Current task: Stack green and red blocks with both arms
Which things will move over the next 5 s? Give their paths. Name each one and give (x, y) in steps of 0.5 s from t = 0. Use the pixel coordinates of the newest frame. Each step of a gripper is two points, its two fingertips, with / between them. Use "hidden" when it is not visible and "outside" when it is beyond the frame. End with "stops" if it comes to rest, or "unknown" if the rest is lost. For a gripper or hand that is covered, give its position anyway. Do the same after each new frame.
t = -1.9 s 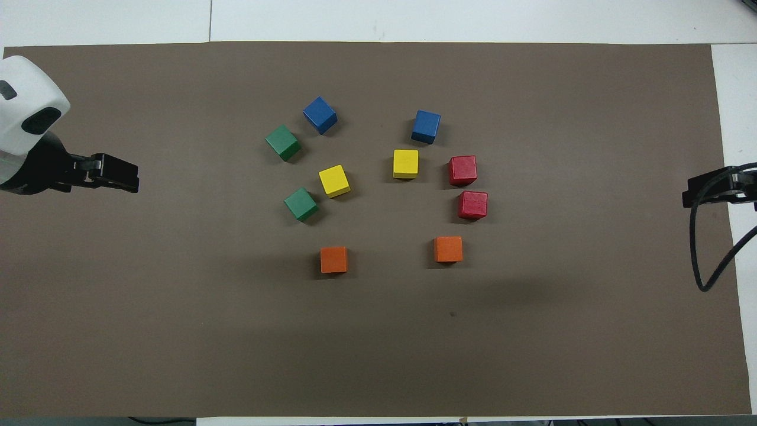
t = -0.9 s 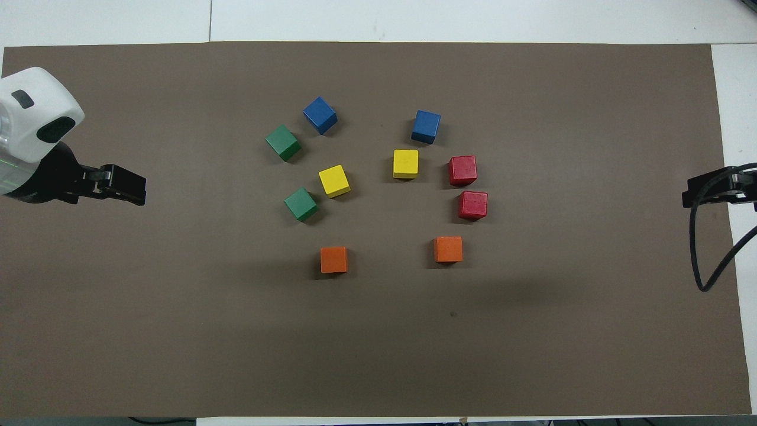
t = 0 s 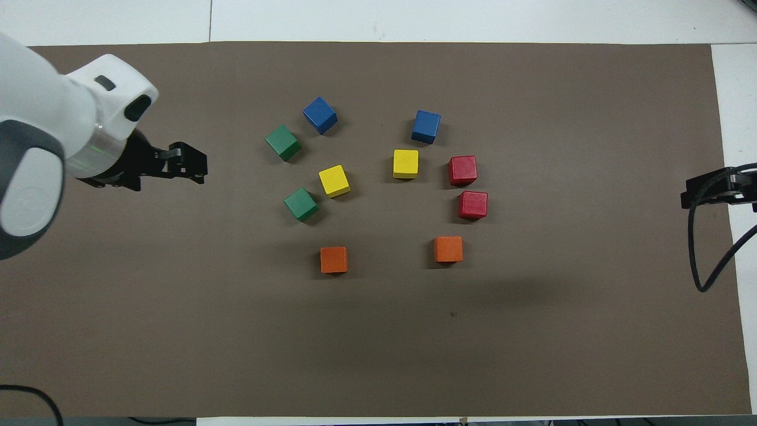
green block: (302, 205) (302, 205) (302, 205) (302, 205) (302, 205) (302, 205) (302, 205) (302, 206) (303, 204) (257, 191) (181, 180)
robot's left gripper: (195, 176)/(136, 183) (279, 156)/(231, 172) (307, 169)/(266, 190) (311, 179)/(272, 200) (312, 182)/(275, 204) (313, 186)/(277, 208) (315, 188)/(280, 210) (320, 191)/(285, 214) (315, 196)/(295, 209) (279, 189)/(256, 199) (190, 177)/(164, 180)
robot's right gripper: (755, 204)/(687, 201) (755, 204)/(687, 201) (750, 204)/(683, 201) (731, 201)/(667, 199) (671, 197)/(610, 193) (585, 189)/(532, 187) (530, 190)/(481, 191) (512, 189)/(466, 190) (500, 190)/(456, 191) (496, 196)/(454, 197) (495, 202)/(454, 203)

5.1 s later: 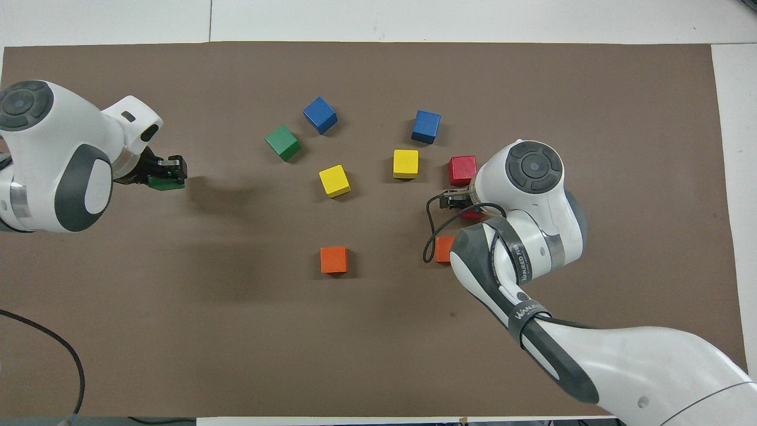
green block: (166, 178) (149, 179) stops
red block: (473, 205) (473, 200) (475, 189) (579, 164) (589, 184) (588, 193) (588, 194) (588, 194) (588, 194) (588, 194) hidden
robot's left gripper: (178, 177)/(152, 180) (159, 179)/(134, 181) (161, 180)/(137, 181) (159, 182)/(135, 184) (165, 179)/(134, 181) (162, 168)/(120, 170) (192, 154)/(147, 162) (263, 126)/(224, 148) (289, 115)/(252, 138) (293, 118)/(257, 141) (296, 121)/(262, 144)
robot's right gripper: (494, 202)/(453, 203) (482, 205)/(457, 206) (497, 193)/(472, 192) (594, 161)/(567, 163) (600, 181)/(575, 184) (597, 189)/(573, 192) (600, 190)/(576, 193) (599, 192)/(576, 195) (604, 192)/(572, 195) (626, 173)/(581, 177) (564, 149)/(515, 156)

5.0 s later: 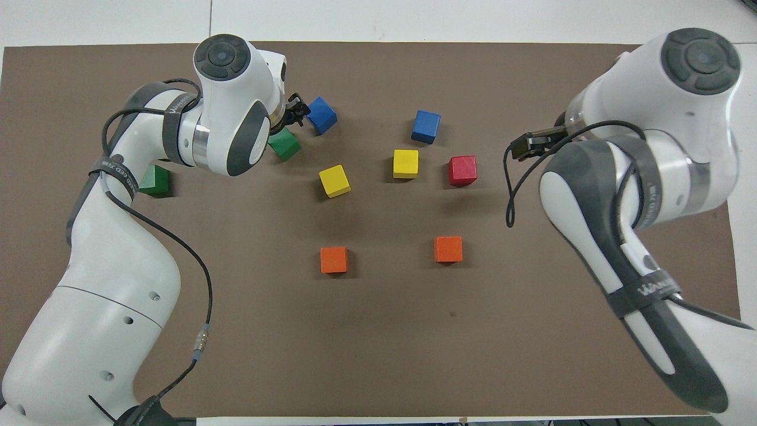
green block: (283, 143) (283, 143) (283, 145) (280, 144) (236, 140) (159, 143) (128, 155) (129, 166) (135, 171) stops
red block: (462, 170) (462, 170) hidden hidden hidden hidden hidden (563, 144) (589, 165) (610, 192) (607, 196)
robot's left gripper: (296, 121)/(262, 144) (298, 125)/(265, 148) (298, 129)/(265, 151) (295, 136)/(275, 150) (250, 132)/(227, 143) (173, 141)/(146, 145) (136, 158)/(110, 159) (148, 163)/(123, 164) (149, 168)/(124, 169) stops
robot's right gripper: (575, 148)/(526, 154) (515, 149)/(469, 153) (491, 153)/(448, 156) (480, 155)/(438, 155) (484, 160)/(443, 161) (480, 164)/(440, 164) (474, 167)/(451, 166) (546, 137)/(520, 138) (603, 157)/(576, 160) (624, 185)/(598, 189) (621, 190)/(596, 194)

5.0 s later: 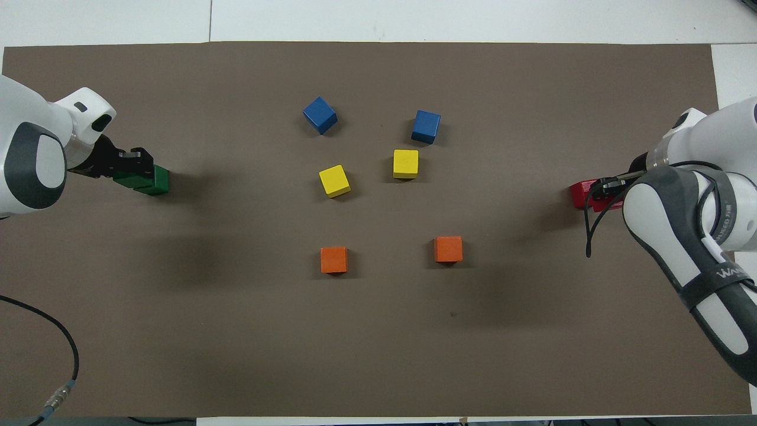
robot's left gripper: (148, 171)/(124, 174) (150, 172)/(126, 175) (151, 173)/(126, 176) (156, 171)/(115, 176) (137, 168)/(91, 173) (90, 195)/(33, 200) (82, 206)/(23, 211) (95, 202)/(36, 205) (111, 198)/(49, 196) (112, 192)/(49, 192) (103, 190)/(40, 192)
robot's right gripper: (621, 190)/(596, 194) (617, 189)/(593, 192) (616, 187)/(592, 190) (614, 186)/(590, 190) (614, 186)/(589, 190) (614, 186)/(589, 190) (616, 186)/(588, 190) (621, 184)/(586, 189) (636, 164)/(595, 169) (679, 152)/(626, 157) (734, 193)/(671, 199)

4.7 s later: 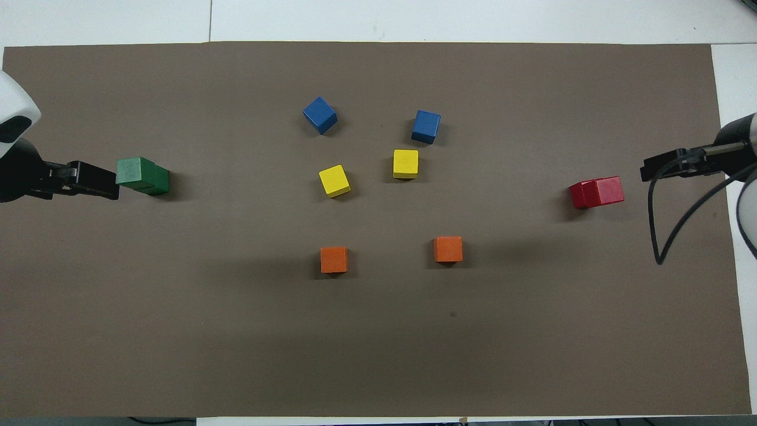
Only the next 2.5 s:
robot's right gripper: (704, 168)/(646, 174) (750, 204)/(683, 211) (740, 203)/(676, 209) (741, 209)/(677, 213) stops

